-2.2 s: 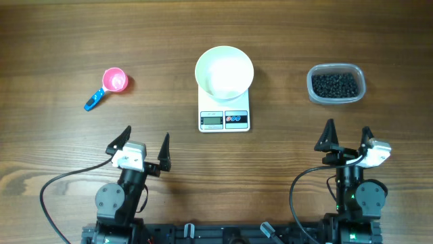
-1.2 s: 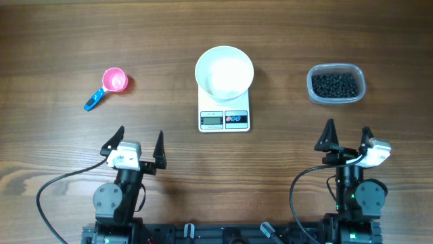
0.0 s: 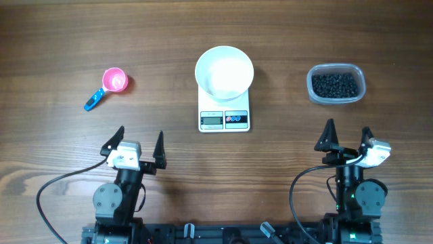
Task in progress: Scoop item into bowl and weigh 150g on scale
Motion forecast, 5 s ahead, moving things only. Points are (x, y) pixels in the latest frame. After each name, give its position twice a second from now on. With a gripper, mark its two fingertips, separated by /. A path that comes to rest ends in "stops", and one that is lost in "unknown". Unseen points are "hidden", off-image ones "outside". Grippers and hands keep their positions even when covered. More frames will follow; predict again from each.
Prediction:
robot's left gripper: (124, 127)/(160, 132) (124, 127)/(160, 132) (124, 128)/(158, 132) (118, 117)/(153, 119) (104, 95)/(134, 91) (97, 95)/(127, 90) (81, 104)/(113, 101) (86, 89)/(115, 90) (88, 72)/(116, 74) (102, 72)/(122, 73) (115, 78)/(119, 78)

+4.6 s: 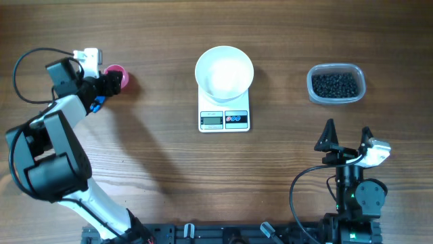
pink scoop with blue handle: (111, 85) (113, 83) (108, 51) (150, 26) (189, 20) (200, 23) (202, 29) (212, 33) (215, 33) (215, 28) (215, 27)
robot's left gripper: (104, 74)/(123, 75) (115, 74)/(115, 74) (102, 48)/(102, 48) (158, 18)/(158, 18) (192, 17)/(191, 17) (209, 23)/(209, 23) (204, 31)/(203, 31) (215, 36)/(215, 36) (218, 37)/(218, 37) (217, 31)/(217, 31) (217, 30)/(217, 30)
robot's right gripper: (331, 120)/(364, 128) (331, 120)/(364, 128) (331, 120)/(364, 128) (331, 120)/(364, 128) (330, 120)/(361, 128) (309, 114)/(334, 111) (258, 46)/(280, 41) (228, 44)/(247, 39) (220, 51)/(229, 50) (222, 51)/(232, 51) (221, 47)/(230, 47)

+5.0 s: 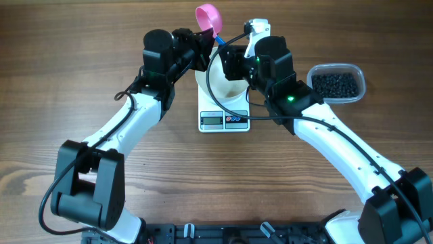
pink scoop with blue handle: (215, 27) (215, 27) (220, 27) (234, 24) (233, 27) (224, 41) (214, 38) (210, 39) (208, 44) (213, 49) (216, 51)
robot's left gripper: (217, 30)/(217, 30) (217, 31)/(217, 31) (219, 38)/(214, 24) (213, 42)/(206, 22) (206, 33)/(214, 21) (208, 36)/(211, 34) (204, 37)/(204, 37) (190, 38)/(190, 38) (195, 41)/(195, 41) (200, 44)/(200, 44) (200, 43)/(200, 43)
robot's right gripper: (221, 47)/(230, 47) (223, 46)/(225, 46) (224, 44)/(225, 44) (239, 39)/(239, 39) (239, 43)/(240, 43) (228, 57)/(228, 57) (224, 58)/(234, 56) (223, 51)/(235, 47) (224, 52)/(233, 49) (220, 59)/(227, 57) (224, 59)/(225, 58)

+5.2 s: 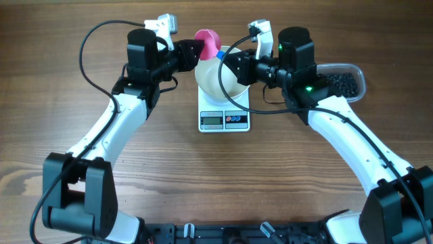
pink scoop with blue handle: (217, 50) (256, 29) (315, 34) (334, 41) (338, 43) (338, 46) stops
robot's left gripper: (195, 44)/(204, 43) (193, 40)/(207, 38) (194, 50)/(209, 51) (224, 118)/(227, 119) (225, 122)/(225, 122) (227, 116)/(227, 116) (229, 115)/(229, 115) stops
robot's right gripper: (225, 57)/(226, 57) (263, 38)/(263, 38) (323, 41)/(324, 42) (338, 51)/(339, 52) (339, 51)/(340, 52) (340, 54)/(341, 54) stops

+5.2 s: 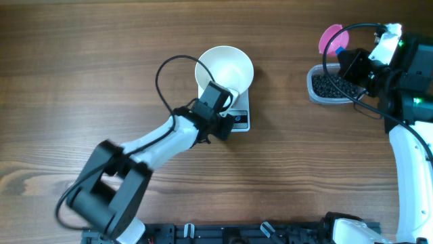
pink scoop with blue handle: (339, 47) (357, 28) (376, 9) hidden hidden hidden hidden (356, 0) (353, 0) stops
robot's left gripper: (227, 121)/(227, 121) (217, 110)/(217, 110) (157, 49)/(157, 49) (111, 32)/(111, 32) (154, 50)/(154, 50) (146, 48)/(146, 48) (107, 16)/(107, 16) (160, 53)/(160, 53) (172, 80)/(172, 80) (183, 107)/(183, 107) (180, 112)/(180, 112)
robot's right gripper: (341, 55)/(342, 55) (343, 50)/(343, 51) (367, 22)/(368, 22) outside outside outside outside (365, 1)/(365, 1) (361, 2)/(362, 2) (357, 6)/(358, 7) (356, 7)/(357, 7)

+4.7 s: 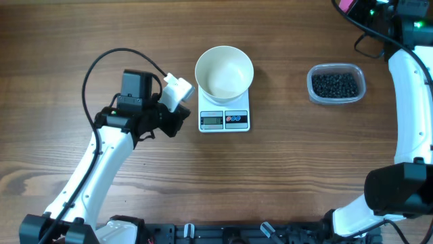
pink scoop with blue handle: (351, 2) (350, 3) (349, 3) (348, 4) (348, 4) (351, 11) (364, 57) (362, 68) (368, 71) (357, 78) (342, 77)
robot's left gripper: (189, 112)/(189, 112) (182, 112)/(182, 112) (183, 110)/(188, 115) (175, 101)/(196, 124) stops
robot's right gripper: (356, 6)/(357, 7) (355, 8)/(356, 9) (355, 8)/(355, 9) (354, 8)/(355, 9) (354, 8)/(355, 9) (349, 18)/(350, 18) (373, 60)/(374, 60) (364, 73)/(365, 73) (368, 70)/(369, 70) (353, 76)/(355, 76) (333, 79)/(334, 79)

